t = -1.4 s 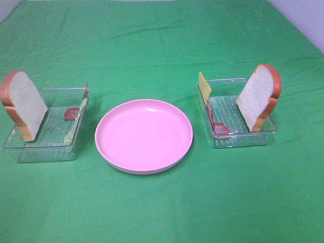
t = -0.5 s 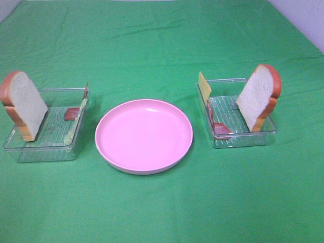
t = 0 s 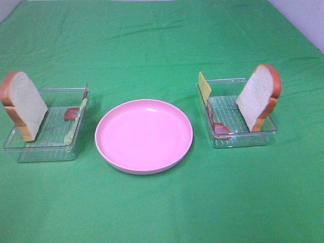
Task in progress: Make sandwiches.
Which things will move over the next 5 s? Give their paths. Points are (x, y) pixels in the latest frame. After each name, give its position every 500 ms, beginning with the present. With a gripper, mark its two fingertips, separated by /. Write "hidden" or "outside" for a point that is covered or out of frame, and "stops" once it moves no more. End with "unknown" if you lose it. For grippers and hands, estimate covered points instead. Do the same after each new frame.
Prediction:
white bread slice: (23, 106) (23, 106) (23, 106) (23, 106) (23, 106) (23, 106) (18, 88) (11, 66) (39, 33) (112, 50) (145, 96)
left gripper: outside outside outside outside (0, 90)/(29, 88) (1, 92)/(29, 92) (1, 72)/(18, 71) (0, 45)/(5, 44) outside (97, 45)/(116, 41) (119, 82)/(137, 79)

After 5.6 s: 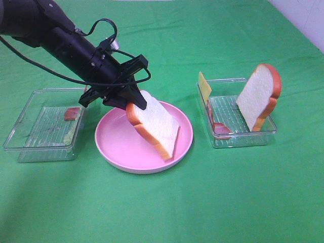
white bread slice: (153, 124) (152, 127) (147, 130) (145, 134) (143, 139) stops
pale green lettuce leaf: (75, 123) (75, 123) (75, 123) (75, 123) (75, 123) (75, 123) (75, 123) (74, 122) (76, 118) (116, 91) (136, 96)
left gripper: (129, 110)/(145, 108) (126, 114)/(149, 108) (115, 115)/(148, 101) (77, 110)/(115, 103) (44, 108)/(87, 105) (49, 116)/(89, 116) (58, 120)/(88, 121) (67, 120)/(80, 122) (76, 118)/(81, 120) (113, 87)/(119, 88) (130, 91)/(135, 92)

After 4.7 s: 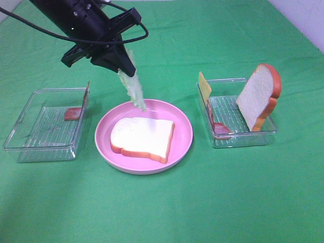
pale green lettuce leaf: (131, 80) (139, 104) (145, 125) (139, 129) (136, 133) stops
bacon strip: (79, 106) (79, 106) (79, 106) (79, 106) (79, 106) (79, 106) (79, 106) (79, 106) (79, 106) (79, 103) (87, 94)
left gripper: (128, 75)/(133, 76) (131, 98)/(136, 100) (134, 118)/(139, 119) (123, 116)/(148, 116) (107, 95)/(142, 95) (82, 80)/(119, 80) (58, 76)/(97, 75) (64, 97)/(97, 97) (72, 97)/(90, 97) (80, 92)/(85, 92) (84, 81)/(88, 81)

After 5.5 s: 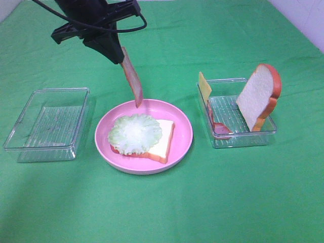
bacon strip: (132, 77) (173, 119) (162, 129) (155, 132) stops
left gripper: (117, 64)/(121, 62) (160, 104)/(165, 104) (143, 118)/(148, 118) (119, 110)/(140, 113) (95, 55)/(130, 59) outside outside outside outside outside outside

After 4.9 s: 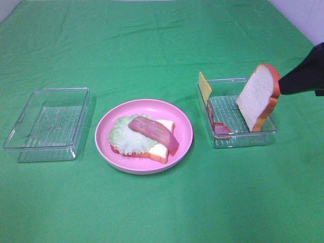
bacon strip: (217, 124) (217, 124) (217, 124) (217, 124) (216, 121) (208, 105) (166, 87) (112, 111) (125, 123) (137, 134) (139, 133)
right gripper: (279, 84)/(281, 92) (234, 93)/(252, 97) (199, 102)/(229, 102) (197, 111)/(223, 110) (209, 112)/(214, 110) (207, 91)/(212, 89) (172, 71)/(176, 70) (119, 95)/(123, 95) (138, 108)/(143, 107) (157, 118)/(162, 117) (167, 96)/(184, 93)

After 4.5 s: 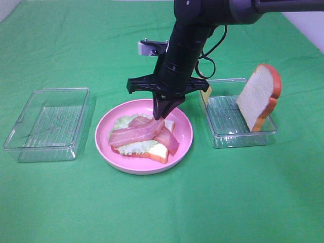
yellow cheese slice: (205, 89) (205, 89) (205, 89) (205, 89) (205, 89) (204, 89) (200, 81) (185, 62) (141, 77) (123, 104) (129, 124)
right gripper: (156, 119)/(161, 118) (167, 97)/(183, 94) (177, 75)/(204, 70) (190, 74)/(219, 72) (192, 86)/(213, 83) (198, 90)/(207, 87) (199, 80)/(202, 79) (185, 56)/(189, 54) (141, 68)/(146, 68) (128, 96)/(132, 96) (135, 114)/(148, 113)

